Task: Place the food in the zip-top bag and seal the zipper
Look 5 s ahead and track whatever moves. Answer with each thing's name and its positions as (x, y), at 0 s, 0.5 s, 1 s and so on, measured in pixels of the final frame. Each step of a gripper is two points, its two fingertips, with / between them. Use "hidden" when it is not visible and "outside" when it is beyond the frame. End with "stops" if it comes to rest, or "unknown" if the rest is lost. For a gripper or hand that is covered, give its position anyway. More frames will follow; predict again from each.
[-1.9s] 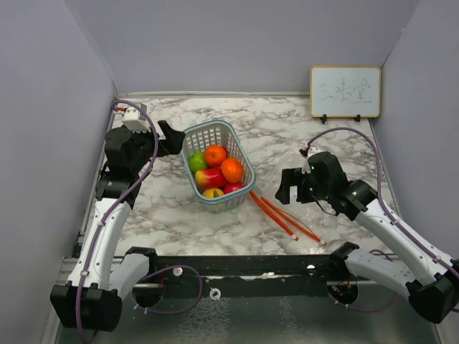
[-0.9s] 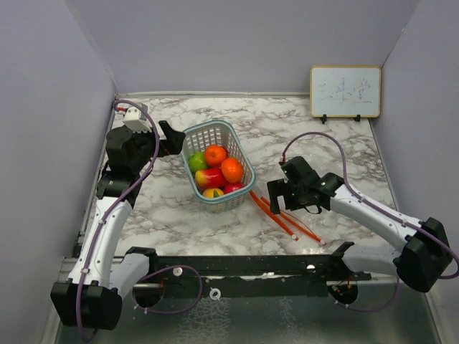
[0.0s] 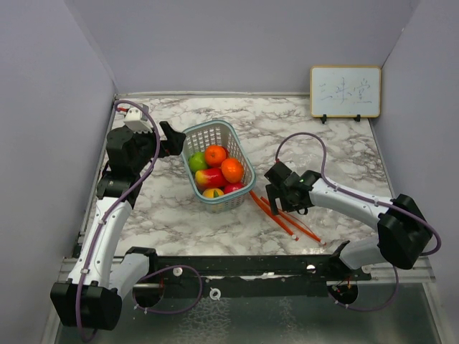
clear zip-top bag with orange zipper: (313, 197) (314, 195) (319, 188) (319, 187) (319, 185) (319, 185) (319, 185) (322, 183) (311, 169) (305, 160) (302, 158)
clear zip-top bag with orange zipper: (297, 193) (298, 191) (300, 184) stops
robot's left gripper: (160, 134)/(185, 134) (161, 135)/(185, 134) (160, 135)/(185, 135) (162, 135)/(186, 135) (201, 138)/(217, 145) (201, 136)/(218, 144) (201, 138)/(217, 145) (200, 138)/(217, 146) (214, 132)/(229, 140) (257, 140)/(272, 151) (267, 146)/(281, 155)
robot's right gripper: (277, 211)/(302, 205) (283, 205)/(302, 201) (298, 197)/(300, 197) (294, 184)/(295, 184) (269, 166)/(289, 163) (288, 186)/(313, 185) (290, 187)/(313, 186) (300, 189)/(309, 188) (291, 161)/(293, 160) (278, 154)/(279, 154) (277, 155)/(278, 155)

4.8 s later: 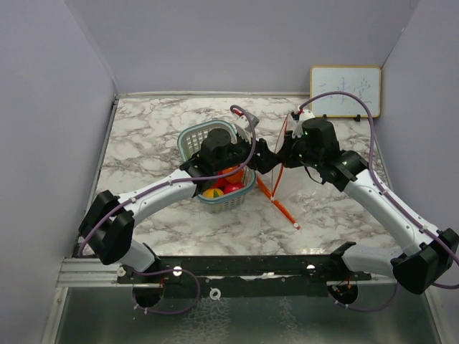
clear zip-top bag with orange zipper: (304, 160) (299, 155) (294, 149) (285, 141) (274, 139) (266, 137) (268, 138) (272, 139) (274, 139) (274, 137) (269, 130)
robot's left gripper: (267, 146)/(282, 157) (267, 146)/(280, 154) (280, 146)/(280, 146) (260, 135)/(260, 135) (256, 137)/(256, 137) (256, 134)/(256, 135) (254, 134)/(258, 136) (257, 131)/(266, 136) (259, 135)/(266, 139) (261, 147)/(262, 147) (246, 133)/(246, 134)
robot's right gripper: (277, 155)/(278, 155) (280, 155)/(281, 154) (281, 151)/(282, 151) (315, 143)/(316, 144) (292, 140)/(302, 139) (274, 140)/(285, 137) (280, 137)/(281, 137) (281, 139)/(282, 139) (282, 138)/(283, 138) (283, 139)/(284, 138) (300, 136)/(304, 136)

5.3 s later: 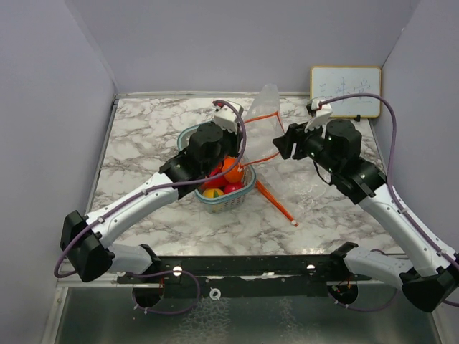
clear zip-top bag with orange zipper: (261, 126) (230, 99) (177, 102) (179, 114) (176, 117) (186, 129) (197, 141) (196, 145) (196, 146) (200, 146) (207, 146)
clear zip-top bag with orange zipper: (296, 183) (296, 183) (296, 183) (296, 183) (298, 184) (309, 184) stops
light blue plastic basket: (218, 166) (218, 166) (218, 166) (220, 164) (232, 157) (245, 149) (249, 148) stops
orange tangerine: hidden (215, 156) (215, 156) (217, 155) (230, 150) (247, 142) (252, 141) (251, 141) (252, 142) (250, 142) (243, 144)
orange persimmon: (232, 170) (232, 170) (232, 170) (234, 169) (245, 165) (259, 159) (262, 158) stops
red and yellow mango: (212, 178) (212, 178) (212, 178) (213, 176) (223, 168) (237, 158) stops
green apple: hidden (199, 162) (199, 162) (201, 160) (213, 150) (234, 141) (238, 139) stops
yellow fruit with green leaf: (213, 196) (213, 196) (213, 196) (214, 194) (222, 184) (233, 174) stops
red apple: (234, 190) (234, 190) (234, 190) (235, 189) (242, 183) (254, 175) stops
dark red round fruit: hidden (220, 154) (220, 154) (223, 153) (234, 148) hidden (259, 143) hidden hidden hidden hidden
robot's left gripper: (242, 132)/(243, 132) (207, 110)/(208, 110) (161, 119)/(161, 119) (159, 129)/(160, 129) (156, 132)/(157, 132) (166, 139)/(166, 139) (184, 155)/(184, 155) (180, 159)/(180, 159) (179, 161)/(180, 161) (185, 160)/(185, 160) (193, 150)/(194, 150)
robot's right gripper: (274, 139)/(289, 134) (262, 158)/(269, 145) (243, 157)/(251, 151) (233, 149)/(241, 146) (258, 141)/(260, 141) (265, 136)/(281, 136) (246, 128)/(264, 123) (238, 137)/(258, 133) (243, 143)/(260, 139) (244, 128)/(262, 124) (233, 152)/(242, 140)

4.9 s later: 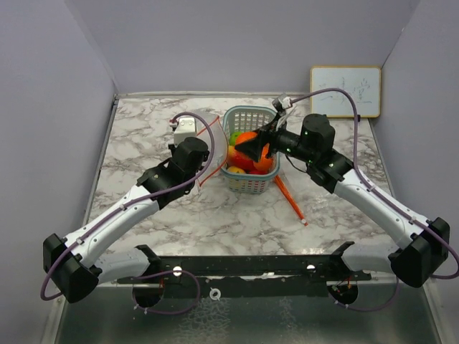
clear zip-top bag with orange zipper: (207, 146) (209, 145) (203, 147) (203, 152) (203, 159) (203, 162) (199, 160) (191, 160) (190, 161) (193, 162) (197, 163)
orange tangerine: (247, 142) (228, 153) (209, 139) (197, 170) (192, 180) (194, 182) (191, 172) (181, 175) (179, 179) (181, 185) (181, 186)
orange persimmon: (263, 160) (263, 160) (262, 160) (262, 160) (262, 160) (262, 160) (262, 160) (262, 160) (261, 158) (257, 150) (216, 144)
robot's left gripper: (192, 153)/(192, 153) (200, 151)/(200, 151) (201, 154)/(201, 154) (202, 158)/(202, 158) (200, 159)/(200, 159) (190, 164)/(190, 164) (188, 167)/(188, 167) (177, 165)/(177, 165) (177, 165)/(177, 165) (180, 164)/(180, 164) (187, 164)/(187, 164)
robot's right gripper: (237, 145)/(248, 134) (219, 155)/(223, 145) (199, 135)/(211, 127) (204, 144)/(225, 133) (232, 138)/(257, 132) (238, 155)/(262, 149) (230, 150)/(251, 137) (242, 150)/(267, 143) (249, 156)/(271, 150) (252, 146)/(266, 142) (214, 145)/(223, 137)

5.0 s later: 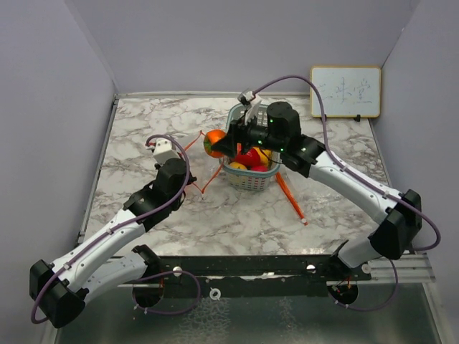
orange persimmon: (215, 143) (201, 161) (191, 172) (192, 172) (192, 172) (192, 173) (192, 174) (191, 176) stops
red and yellow mango: (245, 156) (245, 156) (245, 156) (242, 153) (235, 147) (220, 149) (210, 155) (204, 162) (202, 166) stops
robot's right gripper: (213, 146)/(222, 138) (202, 153)/(220, 140) (236, 143)/(262, 136) (235, 164)/(257, 154) (242, 154)/(253, 150) (228, 148)/(238, 139) (208, 172)/(220, 163) (218, 151)/(240, 139) (240, 155)/(264, 148) (247, 142)/(269, 136) (257, 144)/(262, 143)

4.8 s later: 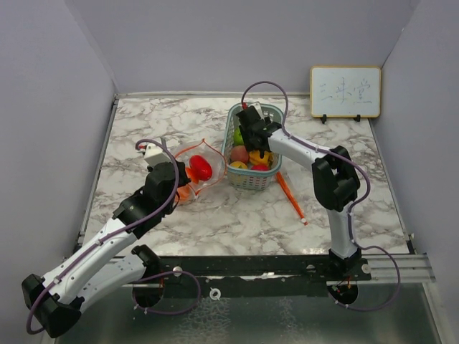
red and yellow mango: (201, 168) (201, 168) (201, 169) (200, 169) (199, 170) (199, 170) (199, 170) (191, 164) (184, 160) (179, 157) (178, 156)
yellow bell pepper: (261, 158) (260, 157) (260, 157) (261, 157) (258, 150) (244, 127) (216, 162) (204, 171) (192, 182) (187, 185) (187, 184)
robot's right gripper: (253, 146)/(268, 141) (256, 141)/(259, 140) (247, 156)/(265, 145) (249, 164)/(265, 150) (249, 164)/(262, 154) (235, 132)/(249, 121) (206, 168)/(212, 156) (194, 163)/(207, 149) (219, 142)/(241, 131) (230, 161)/(253, 153) (232, 161)/(243, 158)

